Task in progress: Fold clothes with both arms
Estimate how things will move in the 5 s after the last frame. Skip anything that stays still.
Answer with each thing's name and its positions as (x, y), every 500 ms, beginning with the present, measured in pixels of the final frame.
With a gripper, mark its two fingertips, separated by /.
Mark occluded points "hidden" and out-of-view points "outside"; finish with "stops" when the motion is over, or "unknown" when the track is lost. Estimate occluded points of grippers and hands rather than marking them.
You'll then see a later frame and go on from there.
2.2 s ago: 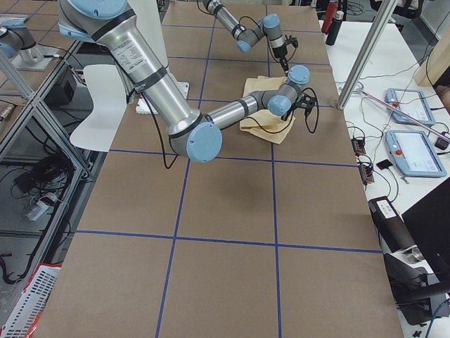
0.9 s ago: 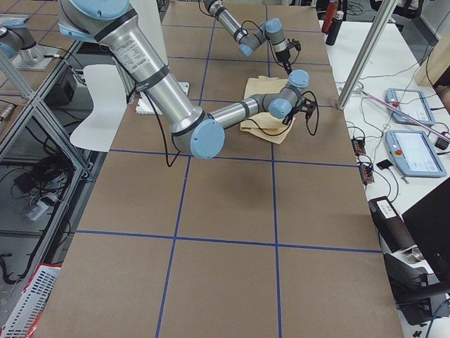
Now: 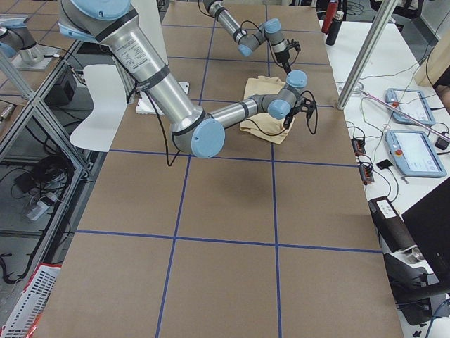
robot's left gripper: (290, 78)/(291, 81) (289, 73)/(291, 78) (286, 67)/(288, 71) (284, 64)/(286, 68) stops
robot's right gripper: (290, 120)/(287, 128) (291, 113)/(286, 127) (273, 108)/(267, 122) (254, 112)/(248, 126) (251, 116)/(244, 129) (249, 118)/(243, 131) (249, 118)/(243, 129) (245, 121)/(244, 123) (242, 120)/(241, 120) (236, 122)/(236, 122) (228, 118)/(228, 118)

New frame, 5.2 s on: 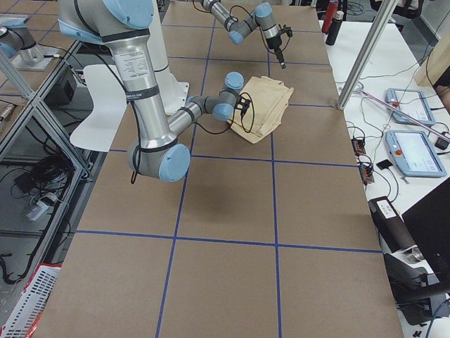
pale yellow folded shirt: (259, 108) (251, 108) (241, 107) (231, 106) stops
robot's left gripper: (282, 64)/(284, 69) (282, 64)/(284, 69) (281, 63)/(284, 68) (280, 62)/(282, 67) (278, 62)/(279, 66) (261, 65)/(262, 69) (250, 74)/(251, 79) (249, 77)/(249, 82) (249, 78)/(249, 83) stops
robot's right gripper: (222, 114)/(222, 115) (205, 104)/(205, 104) (193, 96)/(193, 97) (193, 94)/(190, 99) (219, 89)/(210, 101) (249, 90)/(241, 104) (260, 90)/(252, 105) stops

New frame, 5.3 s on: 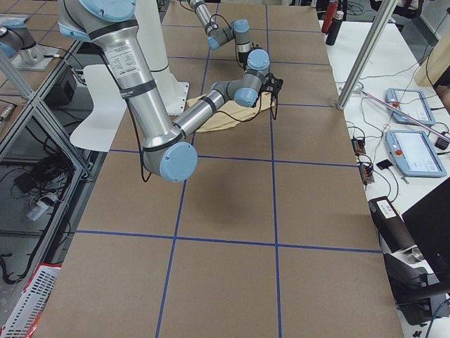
pale yellow folded shirt: (229, 106) (229, 106) (233, 105) (238, 103) (243, 102) (247, 101) (251, 100) stops
robot's left gripper: (248, 82)/(248, 84) (248, 83)/(248, 83) (250, 82)/(250, 83) (260, 82)/(260, 82) (274, 79)/(274, 80) (283, 82)/(283, 82) (287, 83)/(287, 84) (290, 74)/(291, 78) (286, 59)/(287, 64) (280, 52)/(279, 57) (278, 51)/(276, 56)
robot's right gripper: (262, 90)/(254, 106) (262, 90)/(254, 106) (262, 91)/(254, 106) (261, 91)/(254, 107) (261, 92)/(254, 107) (261, 92)/(253, 108) (261, 93)/(253, 108) (261, 92)/(254, 108) (252, 94)/(250, 110) (242, 95)/(241, 108) (233, 96)/(234, 107)

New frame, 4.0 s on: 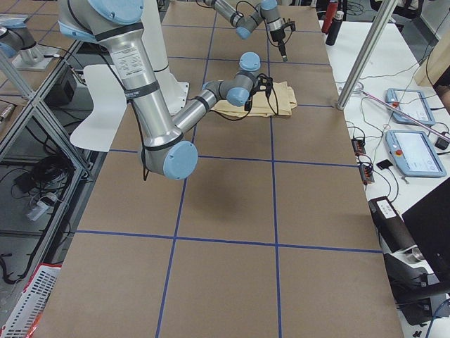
robot's left gripper: (285, 58)/(286, 63) (279, 51)/(278, 56) stops
robot's right gripper: (251, 94)/(249, 110) (241, 94)/(241, 108) (233, 96)/(234, 107) (228, 102)/(229, 111) (226, 106)/(227, 115) (224, 109)/(226, 117) (222, 113)/(224, 122) (223, 113)/(225, 122) (228, 110)/(231, 119) (235, 108)/(239, 116) (241, 109)/(245, 118)

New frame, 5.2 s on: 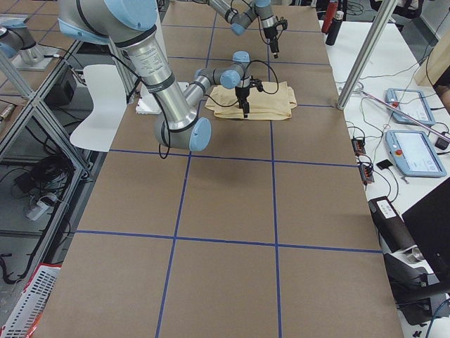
robot's right gripper: (241, 109)/(246, 118) (243, 109)/(247, 118) (245, 111)/(249, 120) (247, 114)/(251, 123) (250, 119)/(253, 128) (256, 113)/(260, 122) (264, 105)/(268, 114) (265, 109)/(270, 119) (265, 114)/(269, 124) (270, 119)/(274, 129) (272, 114)/(276, 125)

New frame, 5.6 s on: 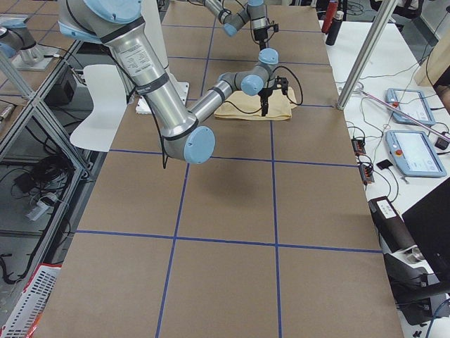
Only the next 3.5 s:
robot's left gripper: (261, 61)/(262, 64) (238, 71)/(241, 72) (225, 77)/(229, 81) (221, 79)/(224, 84) (219, 80)/(223, 85) (219, 82)/(222, 87) stops
robot's right gripper: (260, 100)/(261, 114) (248, 89)/(245, 103) (244, 88)/(241, 102) stops

